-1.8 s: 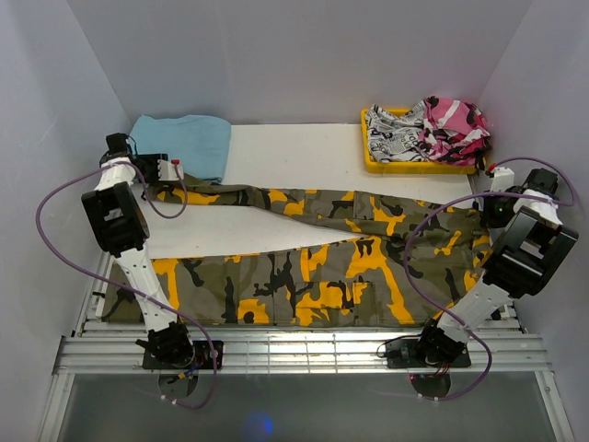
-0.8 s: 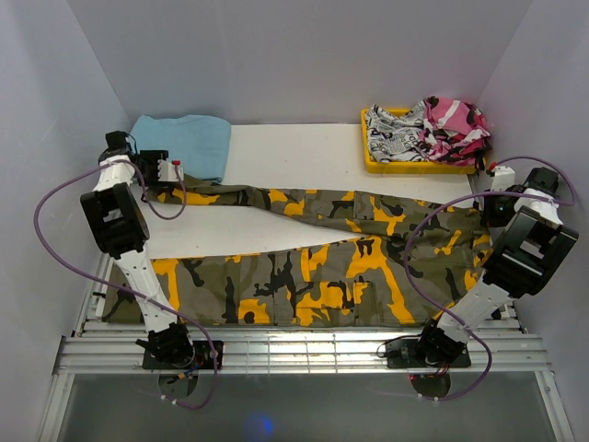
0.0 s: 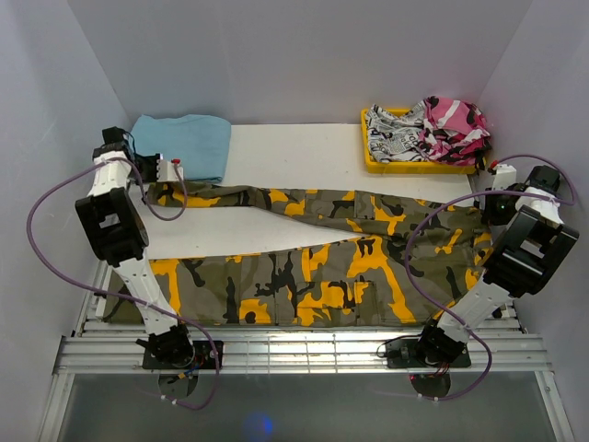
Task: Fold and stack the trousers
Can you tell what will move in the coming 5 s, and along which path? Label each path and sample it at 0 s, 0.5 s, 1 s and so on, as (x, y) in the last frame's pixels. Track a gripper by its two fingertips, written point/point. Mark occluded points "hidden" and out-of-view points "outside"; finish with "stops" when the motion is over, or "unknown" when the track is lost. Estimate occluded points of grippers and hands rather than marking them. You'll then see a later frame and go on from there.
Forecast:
orange camouflage trousers: (322, 264) (322, 265) (319, 265) (314, 258) (312, 256) stops
robot's left gripper: (160, 174)/(160, 174) (139, 186)/(139, 186) (126, 220)/(126, 220) (133, 186)/(133, 186) (119, 191)/(143, 196) (141, 221)/(154, 220) (126, 225)/(132, 224) (114, 222)/(139, 234) (155, 284)/(159, 285) (150, 244)/(158, 245) (113, 157)/(132, 161)
robot's right gripper: (483, 221)/(484, 221) (485, 219)/(485, 219) (502, 210)/(502, 210) (493, 204)/(493, 204) (489, 202)/(489, 202) (482, 211)/(501, 208) (491, 218)/(512, 208) (468, 291)/(477, 281) (469, 304)/(476, 295) (471, 281)/(479, 272) (482, 200)/(499, 195)

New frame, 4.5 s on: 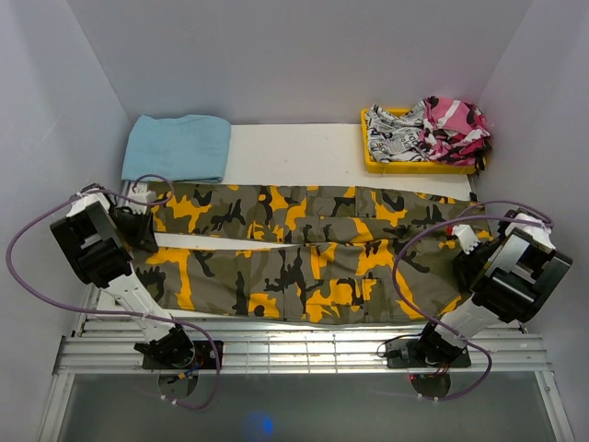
orange camouflage trousers: (312, 252) (312, 252) (312, 252) (312, 252) (312, 252) (312, 252) (312, 252) (312, 251) (309, 250) (306, 275) (303, 281)
robot's left gripper: (152, 249)/(158, 249) (112, 161)/(132, 166) (128, 168)/(145, 168) (129, 170)/(146, 170) (122, 161)/(139, 164) (144, 181)/(157, 185) (158, 182)/(158, 182) (147, 171)/(147, 171) (107, 178)/(107, 178) (103, 242)/(103, 242) (127, 291)/(127, 291)
robot's right gripper: (469, 290)/(477, 282) (483, 202)/(500, 196) (469, 200)/(488, 195) (464, 214)/(475, 203) (465, 212)/(467, 209) (463, 212)/(465, 209) (463, 212)/(465, 209) (476, 198)/(479, 195) (490, 212)/(492, 207) (499, 271)/(503, 267) (483, 313)/(487, 310)

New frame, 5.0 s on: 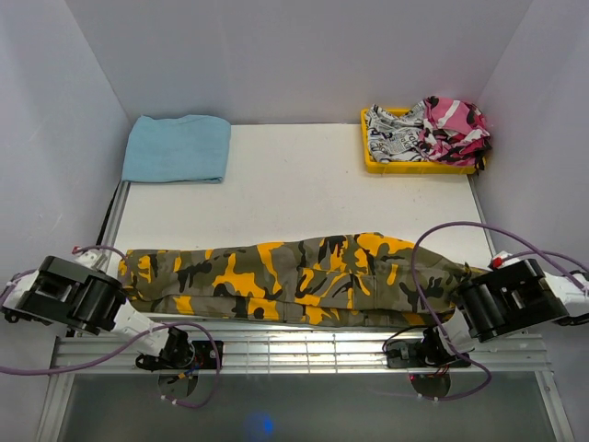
orange camouflage trousers: (303, 281) (303, 281) (308, 246) (313, 241) (311, 245) stops
robot's left gripper: (125, 288)/(125, 288) (127, 277)/(127, 277) (126, 244)/(126, 244) (127, 246)/(127, 246) (127, 250)/(128, 250) (96, 238)/(116, 253) (124, 247)/(134, 262) (126, 243)/(137, 262) (124, 243)/(134, 260) (127, 245)/(133, 261) (129, 250)/(129, 250)
robot's right gripper: (487, 309)/(491, 306) (475, 314)/(478, 310) (470, 268)/(472, 264) (486, 235)/(488, 230) (480, 263)/(483, 257) (488, 219)/(496, 191) (361, 247)/(361, 234) (351, 270)/(350, 255) (352, 270)/(351, 264) (352, 264)/(352, 264) (355, 248)/(355, 248)

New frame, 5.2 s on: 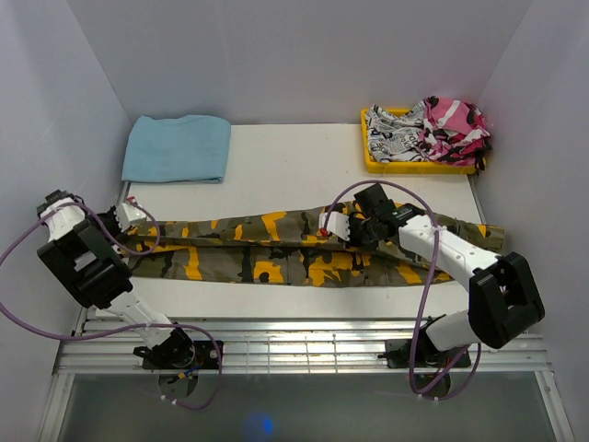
orange camouflage trousers: (314, 248) (315, 249) (316, 249) (314, 249) (309, 249) (303, 250) (298, 251) (299, 254) (296, 254) (292, 257) (289, 261)
robot's left gripper: (128, 238)/(128, 238) (131, 215)/(131, 215) (140, 263)/(140, 263) (127, 208)/(127, 208) (124, 195)/(124, 195) (128, 261)/(128, 261) (101, 220)/(101, 220) (114, 282)/(114, 282) (94, 254)/(94, 254) (103, 287)/(108, 291) (74, 263)/(92, 281)
robot's right gripper: (356, 243)/(356, 243) (366, 239)/(366, 239) (366, 270)/(366, 269) (356, 259)/(356, 259) (354, 243)/(354, 243) (357, 269)/(357, 269) (346, 248)/(346, 248) (353, 279)/(353, 279) (346, 260)/(346, 260) (350, 296)/(349, 294) (357, 291)/(354, 266)

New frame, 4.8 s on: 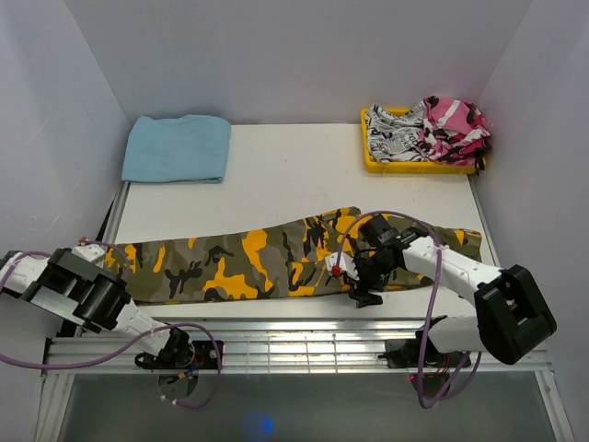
orange camouflage trousers: (289, 261) (289, 260) (290, 254) (286, 240) stops
robot's left gripper: (77, 278)/(94, 294) (116, 252)/(126, 263) (140, 242)/(148, 245) (196, 185)/(213, 208) (230, 221)/(244, 236) (226, 235)/(241, 248) (226, 235)/(240, 247) (226, 235)/(240, 247) (228, 233)/(240, 244) (229, 234)/(241, 247) (282, 157)/(294, 177)
robot's right gripper: (357, 306)/(352, 284) (353, 279)/(354, 263) (341, 269)/(346, 256) (418, 210)/(443, 197) (452, 245)/(476, 252) (442, 249)/(456, 256) (441, 257)/(462, 267) (440, 265)/(444, 268) (461, 245)/(461, 245) (454, 254)/(461, 257) (459, 214)/(482, 213)

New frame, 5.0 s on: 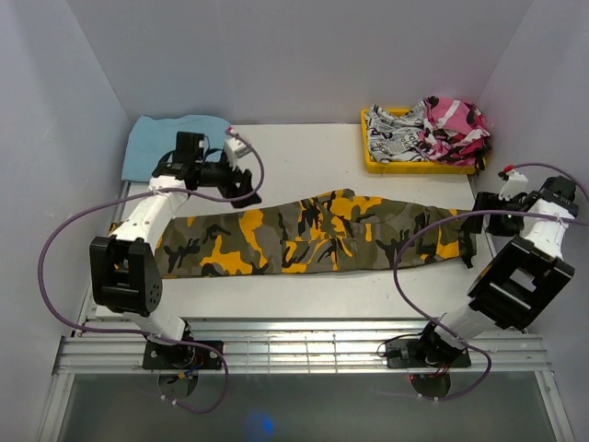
robot's left gripper: (250, 183)/(262, 201) (338, 180)/(349, 191) (338, 190)/(348, 200) (344, 184)/(353, 193) (347, 184)/(355, 192) (353, 179)/(353, 179) (344, 178)/(353, 186) (351, 190)/(351, 190) (336, 184)/(336, 184) (302, 167)/(318, 173) (178, 166)/(201, 164)
robot's right gripper: (461, 228)/(484, 230) (438, 224)/(462, 222) (451, 227)/(477, 225) (453, 237)/(469, 238) (456, 236)/(461, 236) (457, 237)/(459, 237) (458, 237)/(459, 237) (458, 237)/(459, 237) (457, 238)/(459, 238) (453, 239)/(474, 241) (463, 229)/(486, 231)

